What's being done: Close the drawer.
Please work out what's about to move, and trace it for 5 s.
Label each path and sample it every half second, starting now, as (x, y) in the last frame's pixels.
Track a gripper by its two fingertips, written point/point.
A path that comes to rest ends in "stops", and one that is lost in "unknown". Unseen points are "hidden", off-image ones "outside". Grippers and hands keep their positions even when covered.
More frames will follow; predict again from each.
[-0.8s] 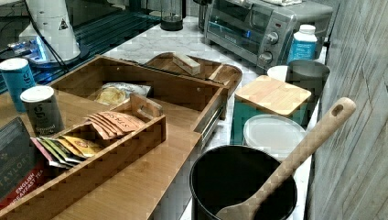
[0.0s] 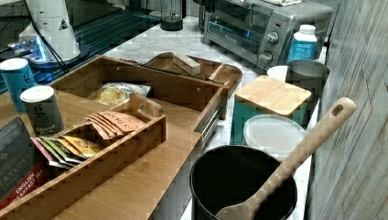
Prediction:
wooden drawer with black handle: (144, 98) (144, 98) (144, 98) (144, 98) (144, 98) (143, 99) (142, 101) (140, 102) (130, 112) (115, 126) (109, 132)
silver and yellow snack bag: (120, 94) (120, 94) (120, 94) (120, 94) (120, 94) (119, 95) (118, 96) (116, 97) (104, 106) hidden hidden
robot gripper: (208, 12)/(212, 12) (202, 28)/(206, 29) (196, 44)/(201, 46) (192, 58)/(197, 59) (188, 71)/(193, 72) (182, 76)/(187, 78) (175, 77)/(180, 78) (168, 78)/(173, 79) (161, 86)/(166, 88) (151, 99)/(156, 100) (144, 104)/(149, 106)

